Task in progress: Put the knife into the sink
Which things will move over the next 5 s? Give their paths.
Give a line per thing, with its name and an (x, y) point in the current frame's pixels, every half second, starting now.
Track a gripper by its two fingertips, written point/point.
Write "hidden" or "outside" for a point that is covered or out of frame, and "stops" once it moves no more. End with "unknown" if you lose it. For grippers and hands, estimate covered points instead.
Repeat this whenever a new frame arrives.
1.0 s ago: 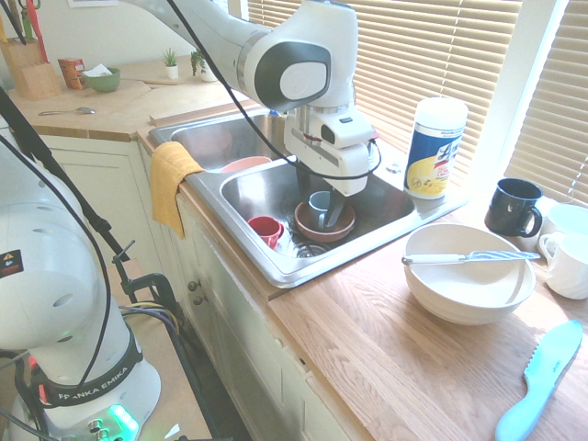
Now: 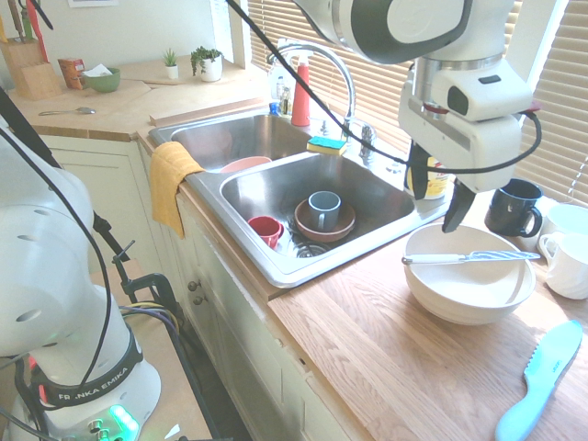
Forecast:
knife with silver handle and blue patterned blade: (471, 257) (471, 257) (471, 257) (471, 257) (467, 255) (471, 239) (411, 157) (353, 171) (338, 200) (334, 229) (332, 244)
gripper: (452, 228)/(423, 197) (457, 280)/(431, 243) (453, 282)/(427, 248) (450, 277)/(428, 249) (444, 268)/(435, 256) (446, 255)/(444, 251) (399, 162)/(396, 160) (336, 176)/(334, 174) (320, 224)/(318, 222) (321, 245)/(320, 243) (320, 254)/(319, 253)

